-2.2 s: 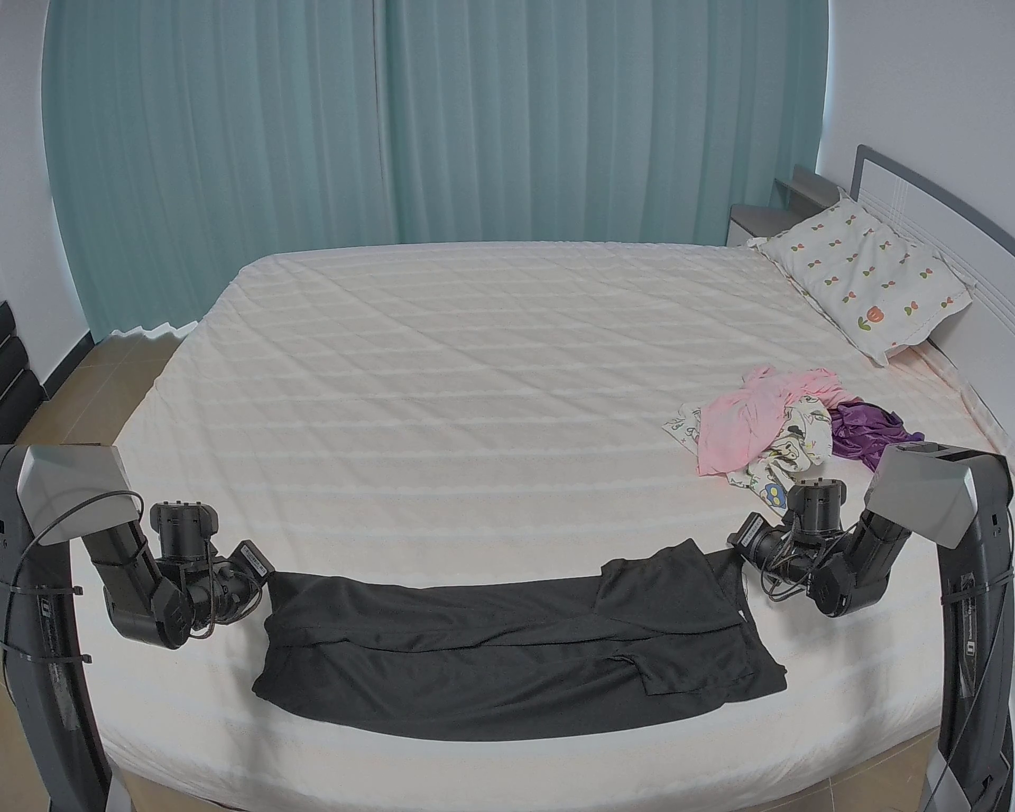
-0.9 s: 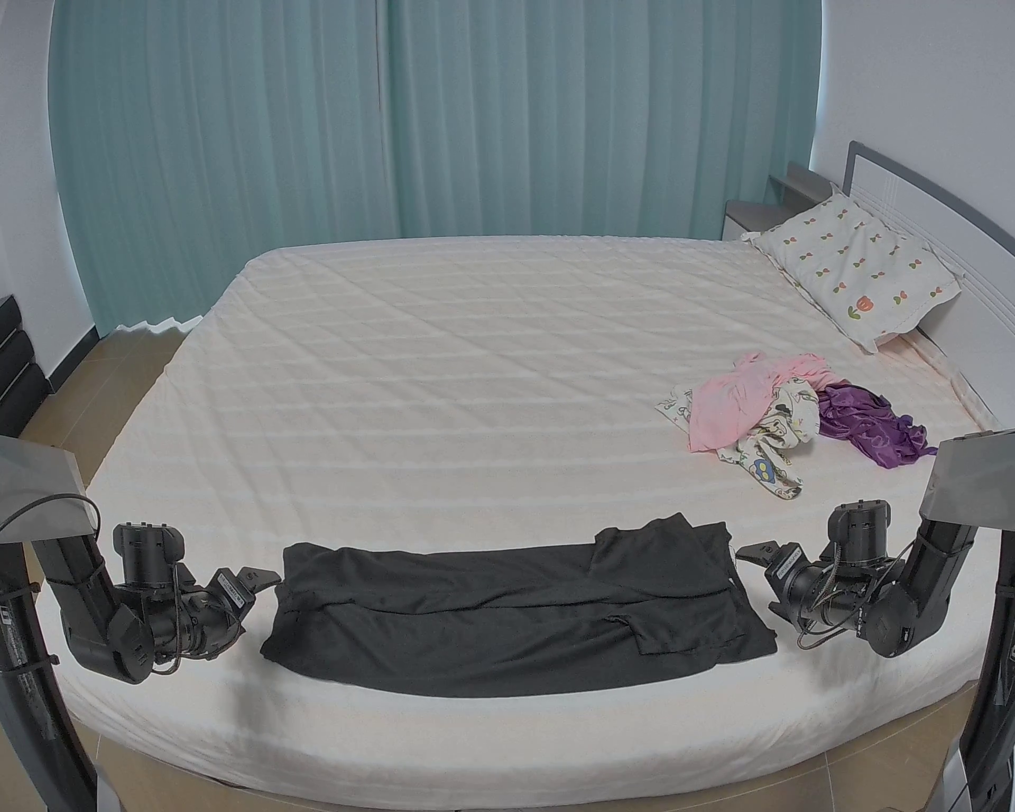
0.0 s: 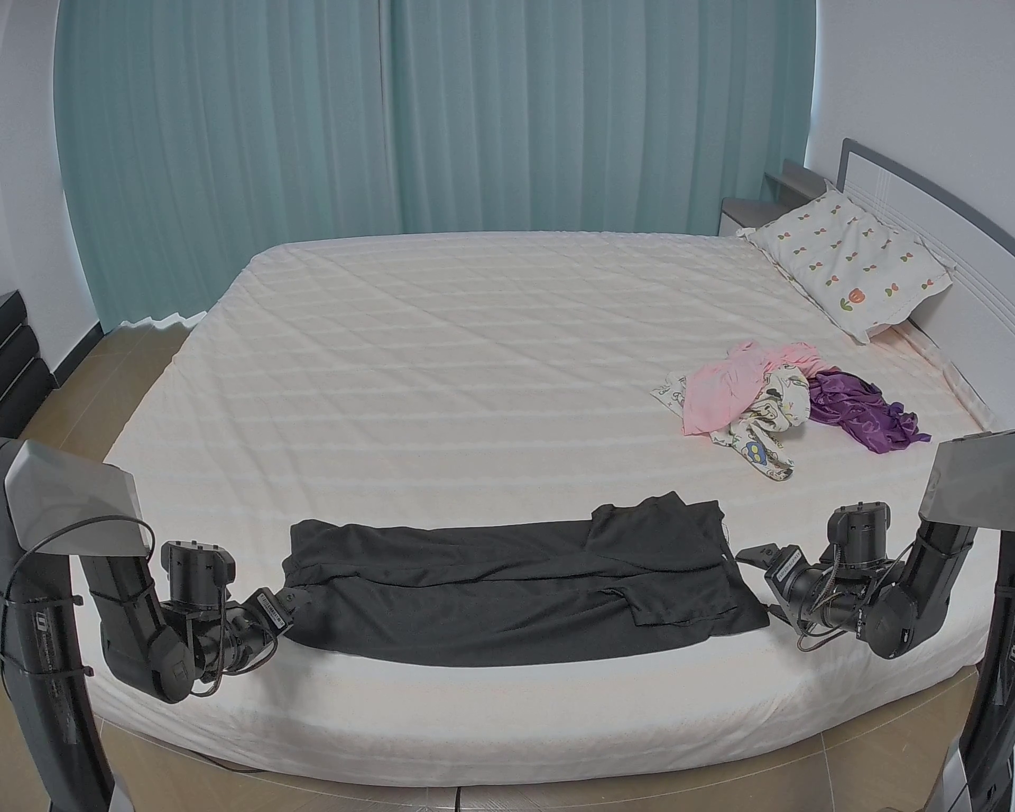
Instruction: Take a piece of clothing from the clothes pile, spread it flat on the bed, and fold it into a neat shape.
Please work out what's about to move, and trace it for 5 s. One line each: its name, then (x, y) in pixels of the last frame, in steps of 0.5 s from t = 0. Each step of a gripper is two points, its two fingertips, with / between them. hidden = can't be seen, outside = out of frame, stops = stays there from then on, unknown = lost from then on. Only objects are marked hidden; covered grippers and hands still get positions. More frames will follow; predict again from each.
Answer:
robot's left gripper: (259, 638)/(304, 598) (280, 626)/(287, 622) (274, 639)/(277, 637) (270, 638)/(273, 636) (269, 639)/(272, 637) (264, 650)/(267, 649) (260, 658)/(263, 657) (256, 665)/(259, 664) (224, 668)/(280, 643) (240, 603)/(281, 550) (284, 617)/(329, 569)
robot's right gripper: (740, 555)/(771, 605) (739, 565)/(773, 613) (730, 598)/(771, 638) (718, 599)/(761, 637) (741, 620)/(744, 622) (754, 628)/(756, 630) (757, 639)/(760, 641) (758, 644)/(761, 645) (738, 620)/(787, 649) (753, 595)/(798, 629) (750, 591)/(793, 626)

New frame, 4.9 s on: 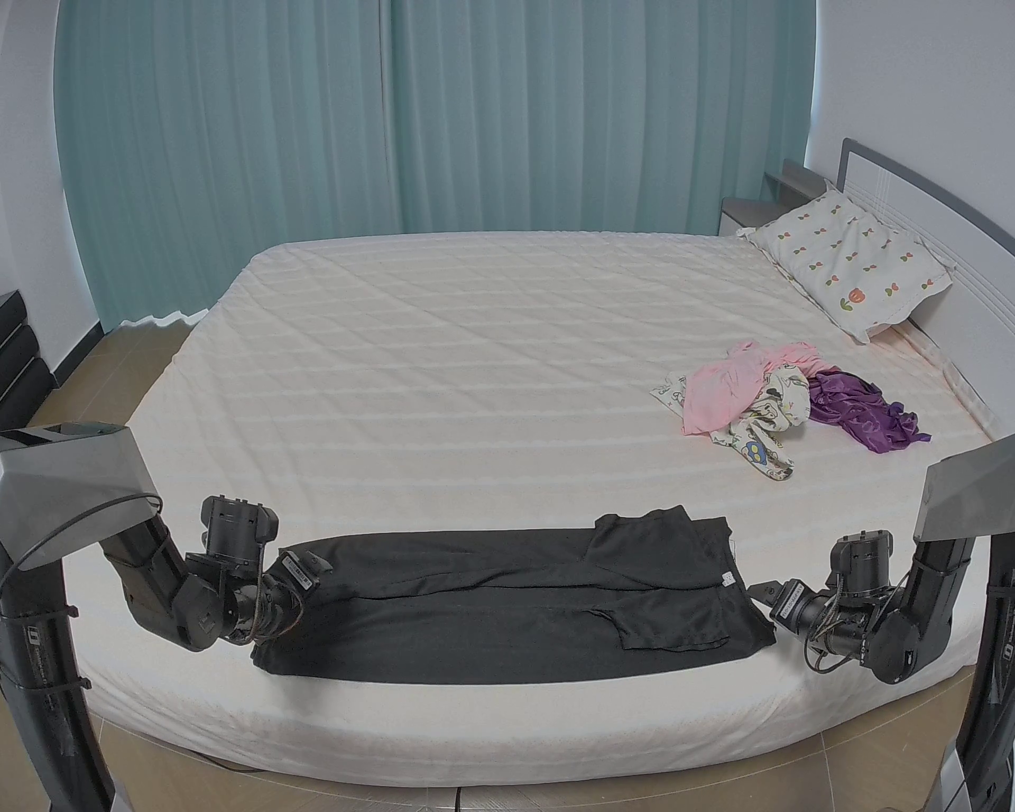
robot's left gripper: (279, 617)/(324, 568) (282, 606)/(327, 558) (298, 577)/(300, 574) (289, 553)/(291, 550) (291, 554)/(293, 551) (290, 553)/(292, 551) (294, 527)/(296, 524) (279, 480)/(280, 477) (280, 562)/(282, 560) (287, 593)/(290, 591) (258, 606)/(305, 568)
robot's right gripper: (751, 590)/(794, 625) (748, 594)/(792, 628) (755, 561)/(795, 601) (696, 549)/(737, 596) (659, 550)/(701, 597) (681, 571)/(684, 574) (701, 516)/(703, 519) (706, 479)/(708, 481) (708, 553)/(710, 555) (710, 567)/(712, 569) (700, 539)/(747, 572)

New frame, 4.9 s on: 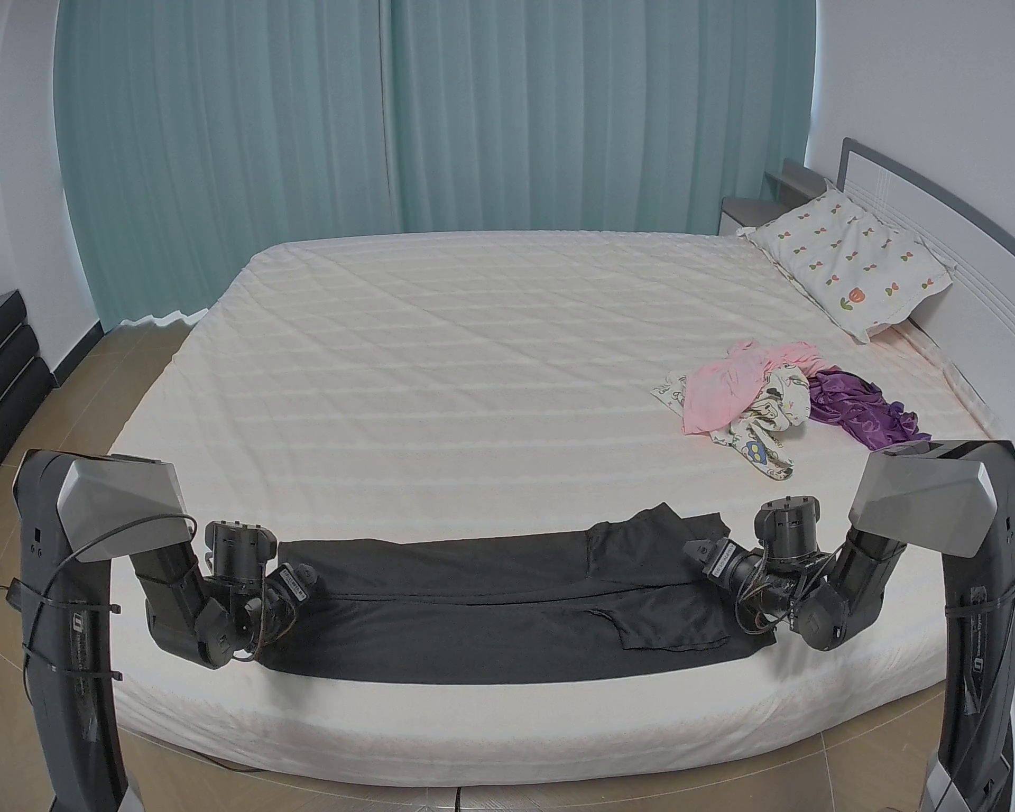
robot's left gripper: (262, 611)/(310, 574) (253, 576)/(300, 541) (257, 568)/(307, 550) (267, 578)/(319, 572) (273, 582)/(325, 579) (298, 588)/(302, 588) (280, 574)/(284, 574) (253, 567)/(256, 567) (267, 557)/(271, 556) (328, 556)/(333, 555) (392, 542)/(397, 540)
robot's right gripper: (692, 545)/(738, 576) (725, 544)/(766, 586) (725, 561)/(761, 607) (721, 569)/(758, 615) (722, 572)/(759, 618) (722, 573)/(760, 619) (726, 574)/(763, 619) (729, 573)/(765, 619) (731, 570)/(767, 617) (739, 561)/(773, 609) (744, 555)/(777, 604)

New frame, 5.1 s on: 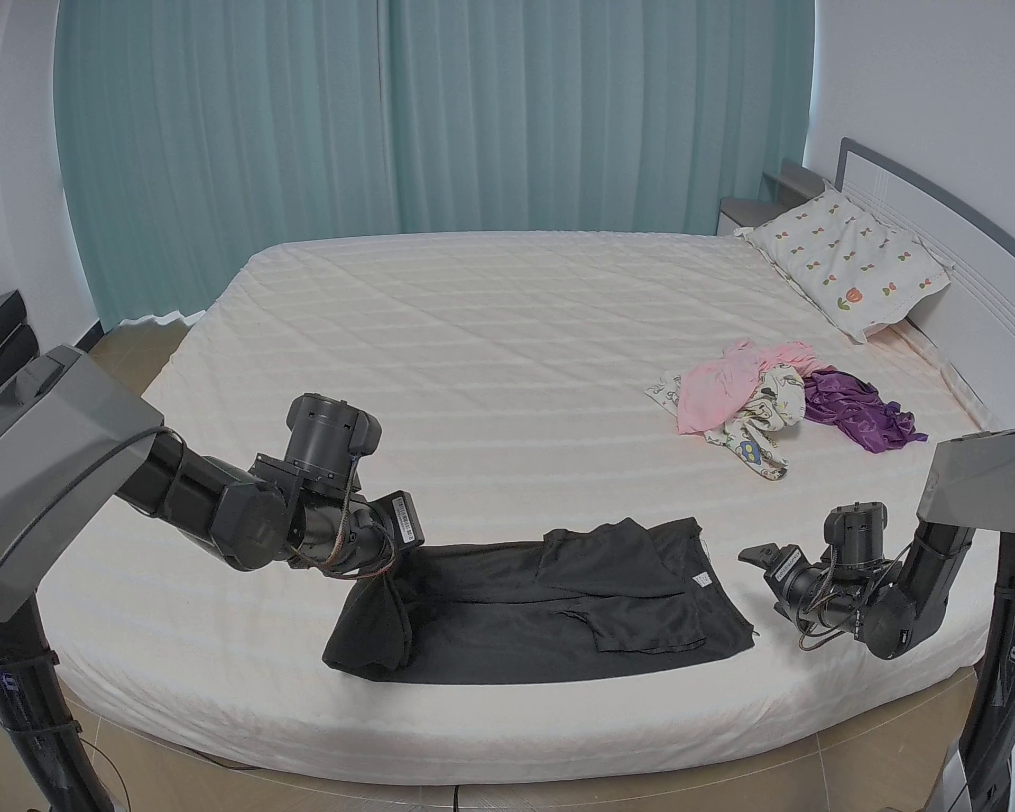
black T-shirt: (534, 606) (498, 606) (455, 604) (404, 606) (403, 614) (404, 607) (406, 595) (427, 594) (461, 597) (496, 600) (530, 603)
robot's left gripper: (402, 541)/(407, 539) (437, 531)/(442, 528) (487, 532)/(493, 529) (500, 537)/(505, 534) (460, 549)/(526, 507) (391, 565)/(452, 515) (369, 595)/(418, 537) (338, 597)/(377, 535) (324, 590)/(362, 530) (337, 554)/(384, 510) (410, 540)/(466, 514)
robot's right gripper: (746, 554)/(778, 603) (746, 552)/(779, 601) (746, 553)/(778, 602) (746, 554)/(778, 603) (745, 557)/(778, 605) (744, 559)/(777, 607) (742, 562)/(776, 610) (728, 559)/(763, 607) (720, 561)/(756, 608) (715, 567)/(751, 613) (712, 574)/(749, 619)

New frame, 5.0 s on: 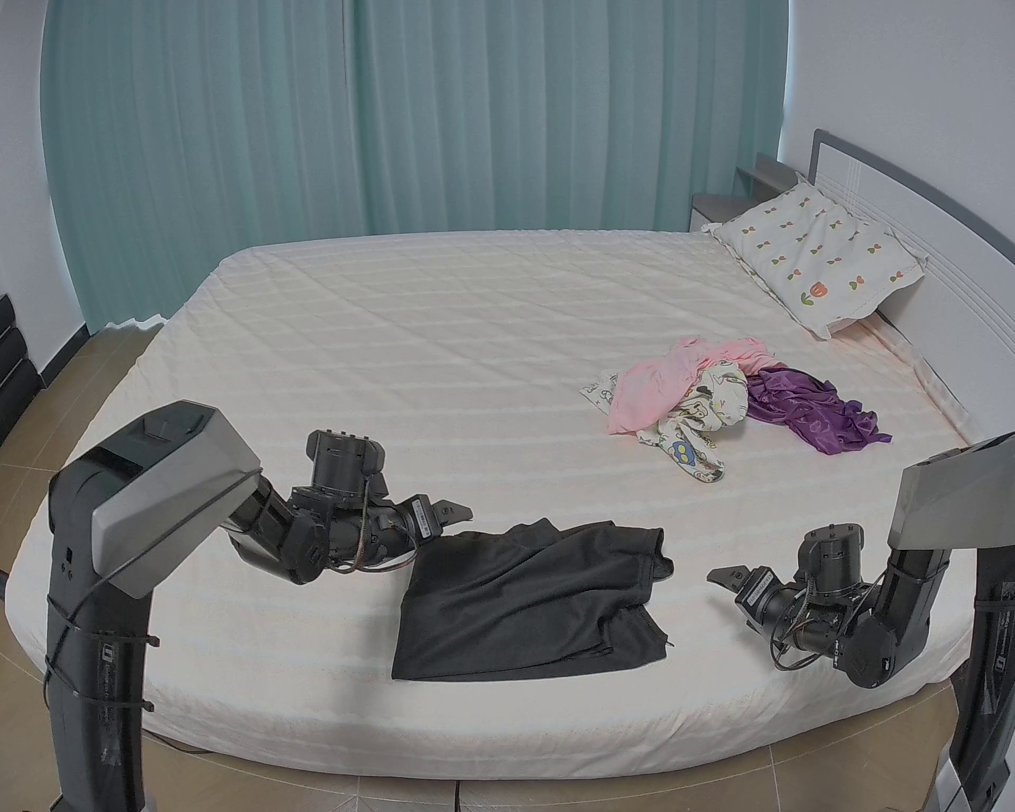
black T-shirt: (530, 603) (528, 601) (526, 599) (520, 597) (511, 595) stops
robot's left gripper: (410, 540)/(466, 514) (413, 556)/(470, 539) (422, 536)/(426, 534) (403, 529)/(406, 527) (400, 534)/(403, 532) stops
robot's right gripper: (712, 574)/(749, 619) (711, 575)/(748, 619) (711, 575)/(748, 619) (662, 578)/(708, 612) (606, 630)/(669, 638) (589, 616)/(656, 606) (573, 618)/(639, 601) (568, 610)/(633, 586) (554, 618)/(618, 589) (550, 617)/(612, 598) (597, 609)/(601, 608)

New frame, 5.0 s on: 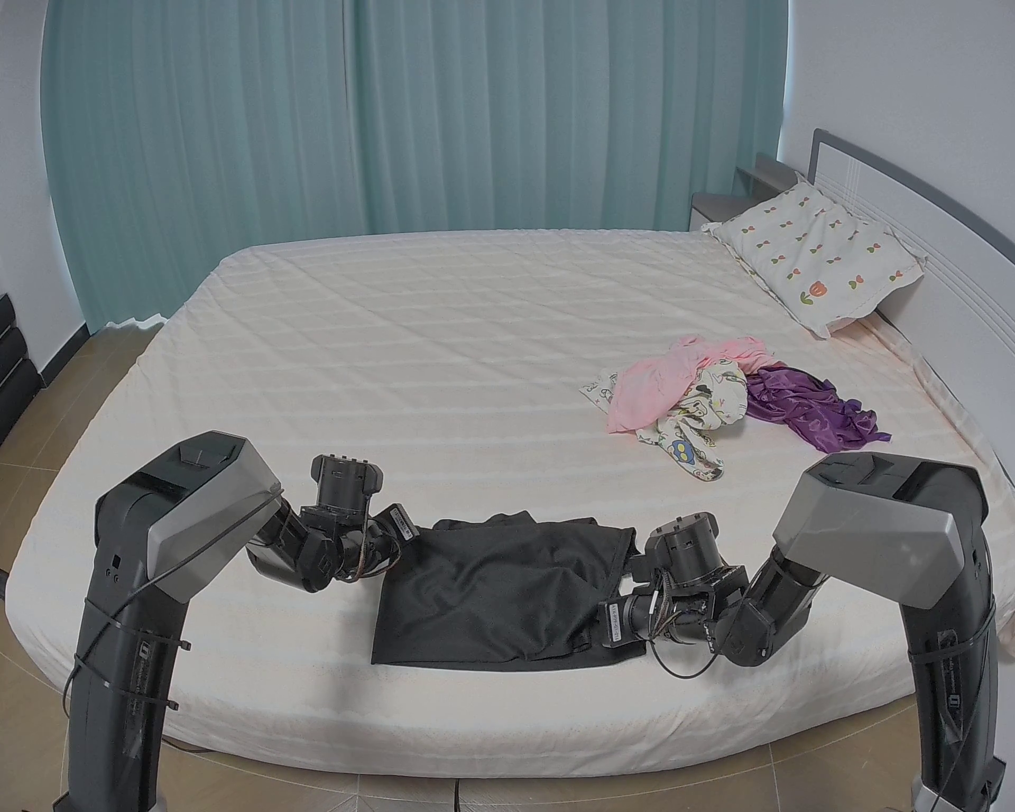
robot's left gripper: (397, 536)/(401, 534) (397, 537)/(400, 535) (397, 537)/(400, 534) (397, 537)/(400, 535) (397, 537)/(400, 535) (397, 538)/(400, 536) (396, 538)/(399, 536) (394, 539)/(397, 537) (387, 544)/(403, 533) (371, 543)/(417, 504) (369, 538)/(412, 496)
robot's right gripper: (597, 609)/(601, 608) (626, 588)/(630, 587) (633, 582)/(637, 581) (643, 588)/(660, 585) (612, 568)/(667, 572) (593, 536)/(634, 546) (631, 517)/(634, 518) (627, 485)/(632, 487) (604, 482)/(658, 502) (611, 561)/(666, 576) (611, 584)/(629, 588)

